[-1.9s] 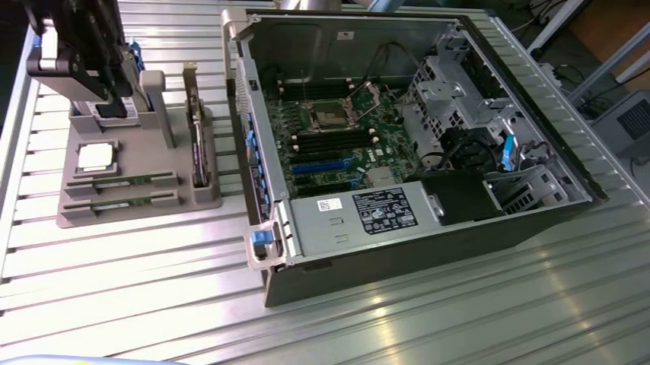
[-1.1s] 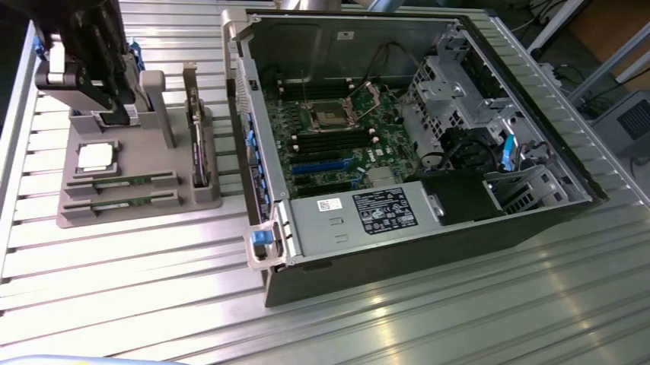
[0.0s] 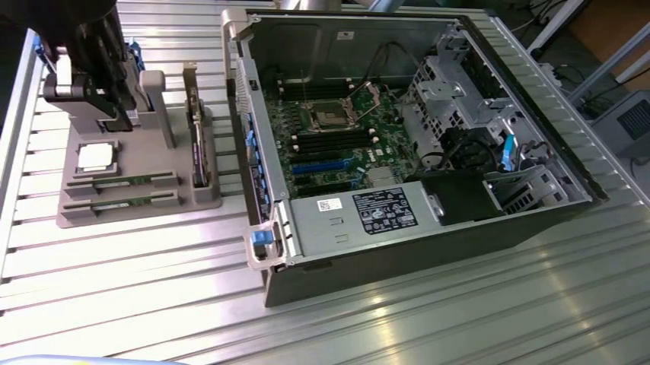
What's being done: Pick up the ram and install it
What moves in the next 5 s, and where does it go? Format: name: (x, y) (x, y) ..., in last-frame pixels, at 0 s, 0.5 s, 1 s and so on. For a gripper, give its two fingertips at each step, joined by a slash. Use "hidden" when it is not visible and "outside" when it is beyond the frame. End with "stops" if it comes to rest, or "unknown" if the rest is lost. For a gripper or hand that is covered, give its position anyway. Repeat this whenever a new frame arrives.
gripper: (117, 147)/(106, 161) (116, 151)/(105, 166) (116, 153)/(106, 167) (117, 154)/(106, 169) (117, 156)/(107, 170) (118, 157)/(107, 171) stops

